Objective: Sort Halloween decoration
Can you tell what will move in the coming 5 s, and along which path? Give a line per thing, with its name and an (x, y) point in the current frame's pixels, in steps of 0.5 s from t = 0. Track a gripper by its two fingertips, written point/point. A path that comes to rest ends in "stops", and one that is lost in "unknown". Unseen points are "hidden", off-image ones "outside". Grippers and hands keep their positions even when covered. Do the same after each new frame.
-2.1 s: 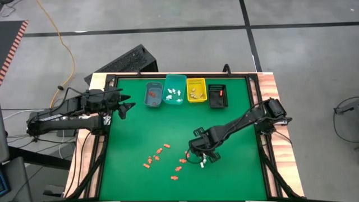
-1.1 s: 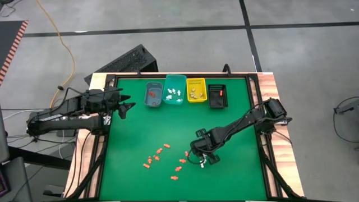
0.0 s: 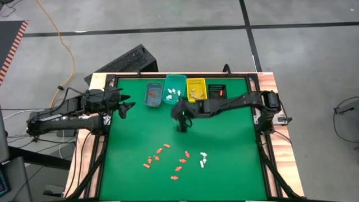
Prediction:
white ghost decoration: (204, 154) (204, 154) (204, 154) (204, 154) (204, 154) hidden hidden hidden hidden hidden (173, 89)
robot's right gripper: (172, 116)/(172, 116) (173, 86)/(173, 86) (173, 86)/(176, 82) (179, 116)/(181, 111) (193, 146)/(195, 141) (201, 157)/(204, 152) (203, 156)/(205, 152) (203, 151)/(204, 150) (200, 149)/(200, 149) (188, 133)/(188, 133) (173, 98)/(173, 98)

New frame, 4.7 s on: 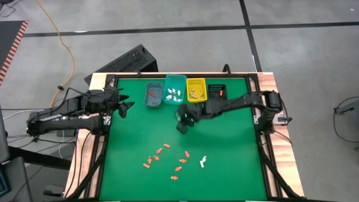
white ghost decoration: hidden (173, 89) (172, 94) (172, 97) stops
white ghost decoration: (204, 159) (204, 159) (204, 159) (204, 159) (204, 159) (204, 159) hidden hidden hidden hidden (175, 112)
robot's right gripper: (180, 121)/(180, 121) (174, 90)/(175, 90) (174, 90)/(177, 88) (169, 107)/(171, 105) (192, 133)/(194, 129) (203, 157)/(202, 151) (205, 162)/(203, 157) (205, 162)/(204, 158) (205, 161)/(204, 161) (194, 145)/(194, 145) (173, 109)/(173, 109)

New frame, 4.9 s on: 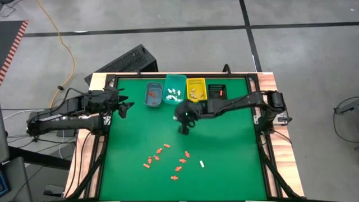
white ghost decoration: (175, 118) (177, 89) hidden (179, 97) stops
robot's right gripper: (176, 119)/(176, 118) (177, 86)/(177, 86) (177, 85)/(179, 84) (176, 94)/(179, 92) (191, 134)/(194, 131) (199, 156)/(203, 154) (201, 162)/(205, 159) (201, 165)/(204, 162) (200, 166)/(203, 164) (200, 160)/(200, 160) (182, 126)/(182, 126)

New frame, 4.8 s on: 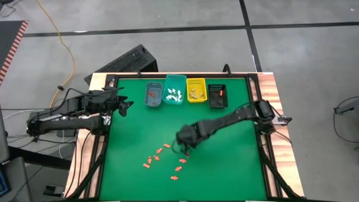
robot's right gripper: (191, 142)/(191, 142) (170, 102)/(171, 102) (173, 89)/(175, 87) (171, 97)/(175, 94) (181, 133)/(183, 129) (186, 151)/(190, 145) (184, 155)/(188, 150) (188, 159)/(191, 154) (189, 155)/(190, 155) (189, 142)/(189, 142) (195, 114)/(195, 114)

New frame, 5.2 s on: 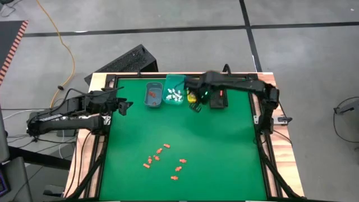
robot's right gripper: (203, 102)/(203, 102) (215, 87)/(215, 87) (221, 93)/(221, 93) (217, 96)/(219, 94) (207, 94)/(211, 91) (185, 143)/(184, 136) (186, 165)/(185, 159) (182, 165)/(181, 159) (184, 162)/(184, 161) (182, 145)/(182, 145) (192, 113)/(192, 112)

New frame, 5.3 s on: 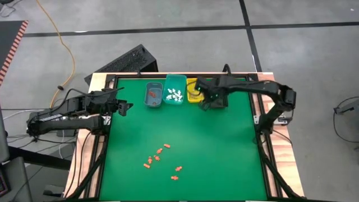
robot's right gripper: (207, 98)/(207, 98) (219, 88)/(219, 88) (217, 91)/(221, 88) (189, 107)/(192, 103) (175, 130)/(175, 125) (168, 141)/(170, 136) (164, 150)/(165, 144) (168, 147)/(169, 143) (168, 145)/(168, 144) (177, 118)/(177, 118) (211, 94)/(211, 94)

